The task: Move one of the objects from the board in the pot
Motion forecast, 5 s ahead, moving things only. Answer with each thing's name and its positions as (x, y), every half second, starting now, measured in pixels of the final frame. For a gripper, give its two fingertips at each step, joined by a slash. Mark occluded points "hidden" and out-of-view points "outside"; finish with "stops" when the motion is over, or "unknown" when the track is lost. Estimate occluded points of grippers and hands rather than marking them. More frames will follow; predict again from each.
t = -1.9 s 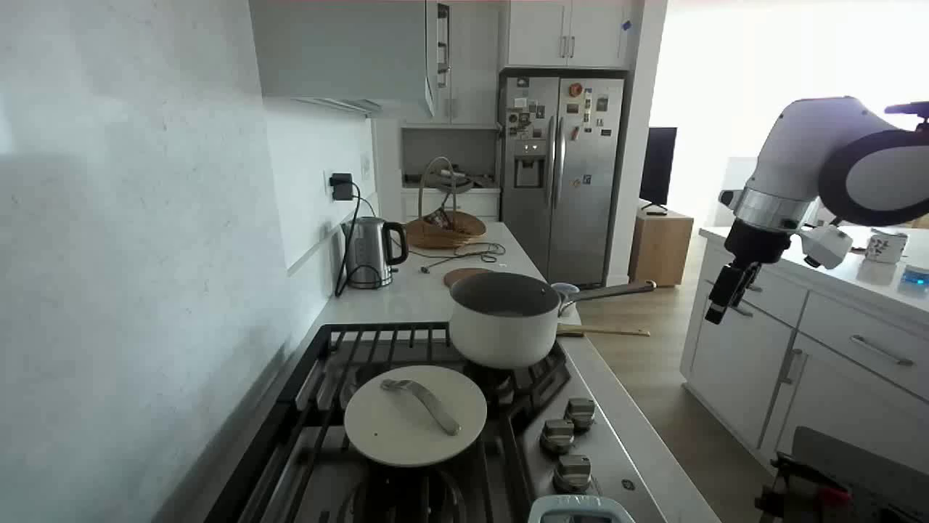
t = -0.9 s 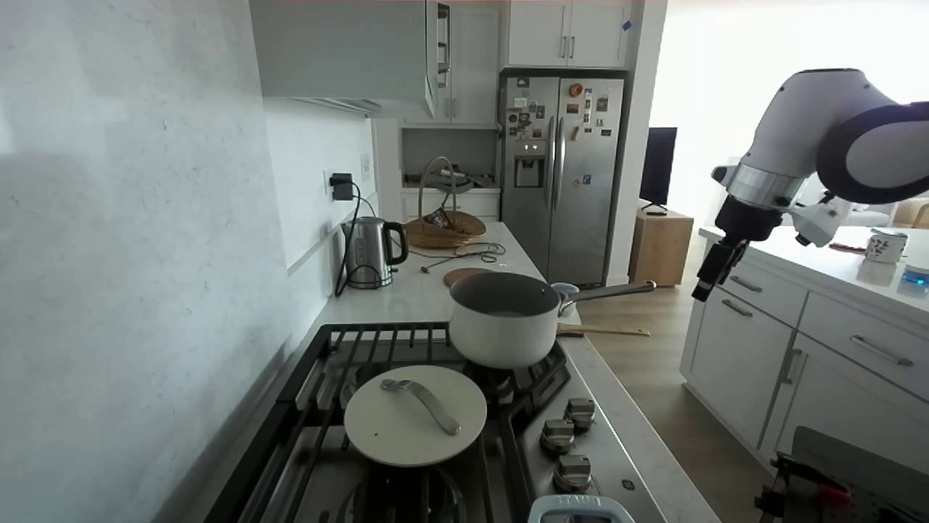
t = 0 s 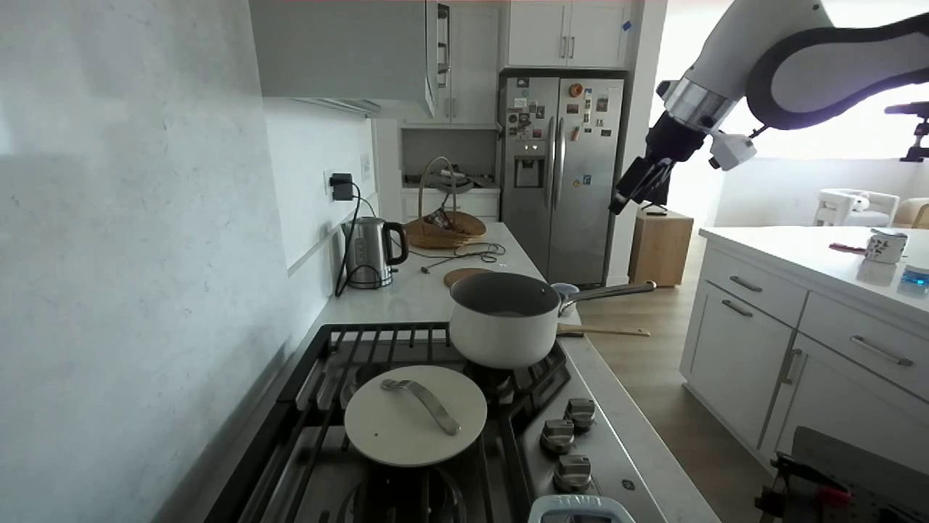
gripper: (634, 201)/(615, 211) (578, 211)/(554, 222) (548, 233)/(523, 243) (541, 258)/(514, 265) (542, 270)/(515, 277) (540, 281)/(512, 288) (532, 286)/(501, 291) (534, 291)/(502, 295) (541, 295)/(509, 300) (541, 302)/(509, 308) (536, 304)/(510, 309)

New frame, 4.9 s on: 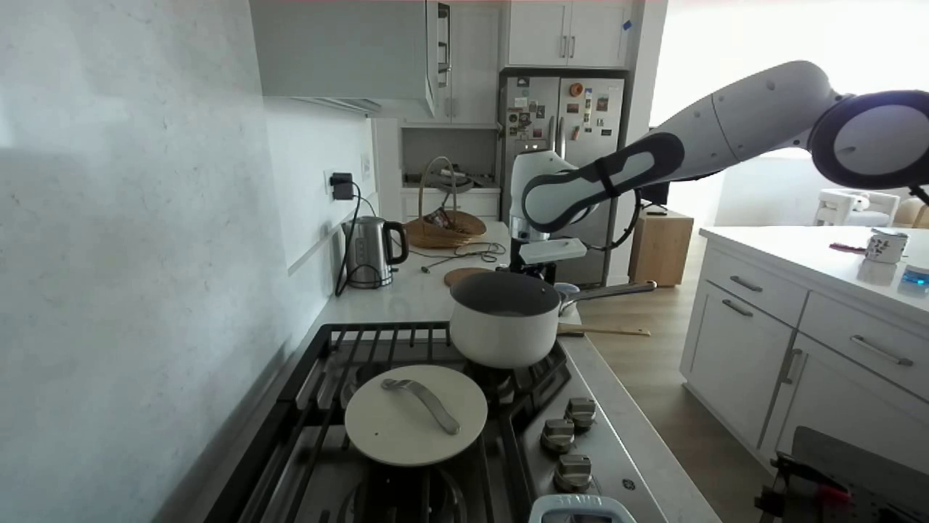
gripper: (537, 304)/(509, 309) (534, 304)/(510, 309) (530, 311)/(509, 314) (526, 314)/(509, 317) (522, 311)/(508, 313) (514, 307)/(511, 308) (515, 306)/(508, 307) (524, 302)/(499, 305) (531, 301)/(499, 305) (530, 302)/(500, 306) (518, 305)/(503, 307)

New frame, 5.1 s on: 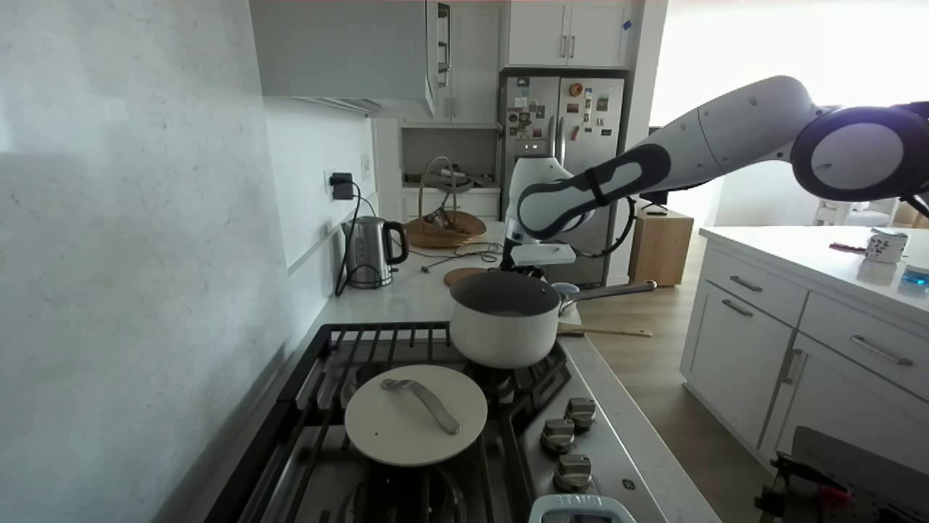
small brown object: hidden hidden hidden (504, 264) (504, 240) (507, 231) (518, 251) (528, 270) (527, 272) hidden hidden
gripper: (517, 305)/(503, 307) (515, 303)/(503, 304) (512, 288)/(500, 289) (508, 261)/(496, 260) (505, 232)/(494, 231) (511, 224)/(500, 223) (524, 243)/(514, 244) (527, 263)/(518, 265) (528, 264)/(515, 267) (539, 254)/(511, 260) (543, 242)/(515, 248)

